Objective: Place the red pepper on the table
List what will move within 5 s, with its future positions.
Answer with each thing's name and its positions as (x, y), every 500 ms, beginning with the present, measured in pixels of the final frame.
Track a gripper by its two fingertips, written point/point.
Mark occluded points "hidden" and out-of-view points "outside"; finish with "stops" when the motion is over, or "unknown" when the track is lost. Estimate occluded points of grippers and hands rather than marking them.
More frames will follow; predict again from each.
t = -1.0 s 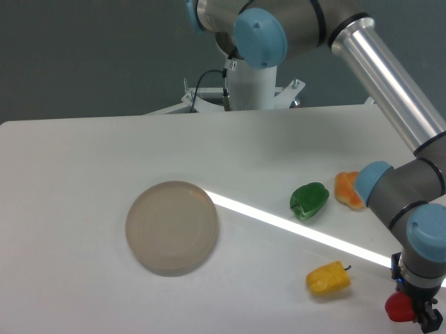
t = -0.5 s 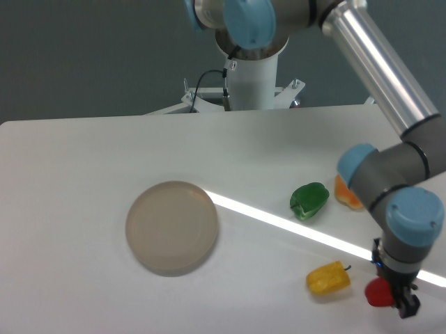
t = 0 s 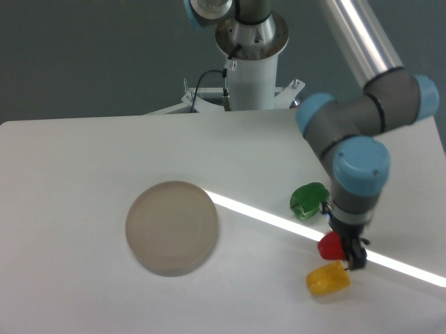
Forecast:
red pepper: (336, 246) (297, 231) (271, 229) (262, 243) (259, 249) stops
gripper: (344, 257)/(334, 232) (302, 223)/(293, 200) (278, 237)/(264, 216) (274, 252)/(259, 233) (266, 258)/(252, 239) (269, 259)/(256, 239) (270, 259)/(257, 238) (275, 258)/(263, 236) (275, 258)/(262, 236) (272, 258)/(259, 235) (273, 261)/(257, 232)

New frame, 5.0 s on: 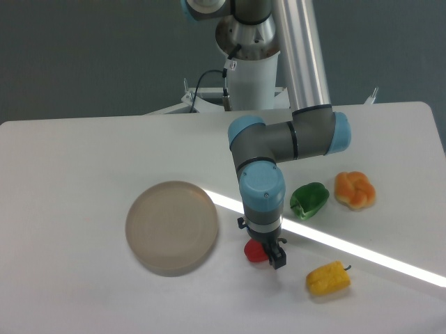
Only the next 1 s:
gripper: (273, 261)/(257, 232) (279, 262)/(262, 231) (308, 268)/(291, 234)

